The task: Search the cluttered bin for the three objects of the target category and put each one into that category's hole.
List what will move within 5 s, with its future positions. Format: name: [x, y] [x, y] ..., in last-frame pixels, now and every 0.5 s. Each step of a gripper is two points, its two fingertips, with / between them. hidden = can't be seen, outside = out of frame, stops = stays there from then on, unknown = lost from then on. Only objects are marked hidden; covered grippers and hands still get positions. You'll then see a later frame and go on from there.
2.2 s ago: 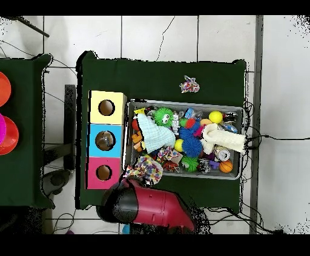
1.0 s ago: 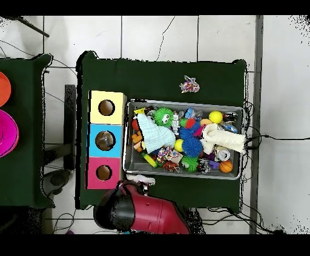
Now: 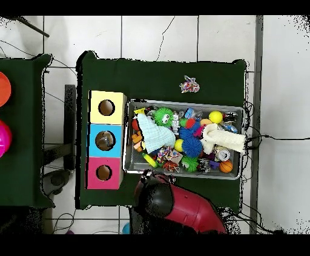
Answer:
magenta bowl: [4, 139] [7, 130] stops
gripper: [155, 172]/[165, 174] [166, 153]/[175, 156] [172, 138]/[182, 140] [174, 135]/[184, 138] [181, 126]/[192, 128] [187, 117]/[198, 119] [189, 116]/[198, 116] [186, 116]/[196, 115] [183, 115]/[192, 113] stops

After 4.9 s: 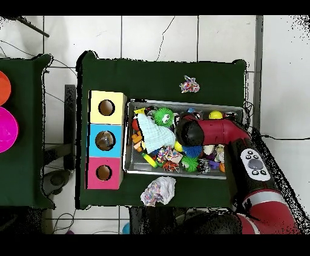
crushed blue and silver can: [193, 114] [192, 114] [191, 114] [191, 114] [191, 114] [187, 113] hidden hidden hidden [186, 113] [186, 113]
gripper: [182, 115]/[191, 113] [182, 115]/[191, 114] [187, 113]/[187, 113] [187, 113]/[187, 113] [187, 113]/[187, 113] [188, 114]/[188, 114] [190, 111]/[190, 111] [190, 109]/[190, 109] [186, 113]/[186, 113] [178, 114]/[187, 113] [178, 114]/[187, 112]

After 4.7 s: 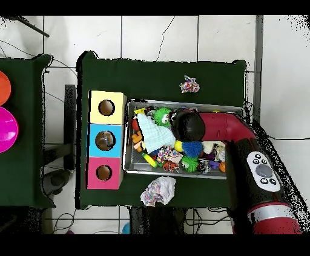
gripper: [178, 114]/[187, 113] [178, 113]/[187, 112] [180, 116]/[189, 115] [185, 117]/[194, 116] [181, 118]/[190, 117] [178, 118]/[187, 117] [178, 118]/[187, 116] [181, 117]/[185, 117] [183, 117]/[183, 117] stops

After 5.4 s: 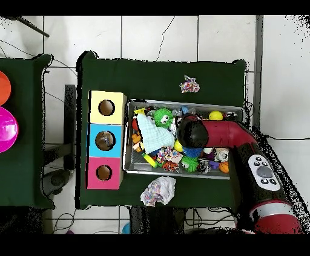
gripper: [189, 115]/[189, 115] [195, 111]/[195, 111] [190, 111]/[200, 110] [190, 111]/[200, 110] [190, 111]/[199, 110] [185, 108]/[195, 106] [180, 105]/[189, 103] [178, 100]/[186, 96] [178, 97]/[187, 92] [184, 96]/[193, 91] [184, 96]/[193, 91]

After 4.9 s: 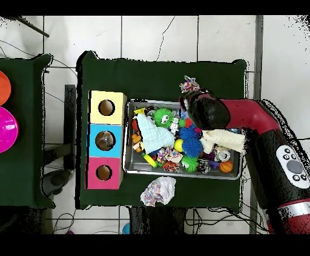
gripper: [185, 96]/[194, 91] [180, 95]/[189, 91] [173, 100]/[181, 95] [174, 109]/[183, 104] [181, 119]/[190, 114] [183, 122]/[191, 117] [179, 123]/[186, 118] [176, 124]/[183, 118] [180, 126]/[188, 121] stops

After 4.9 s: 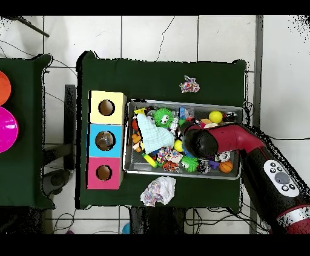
gripper: [179, 126]/[186, 121] [179, 126]/[187, 121] [179, 125]/[186, 120] [181, 123]/[188, 118] [182, 119]/[190, 114] [181, 116]/[189, 111] stops

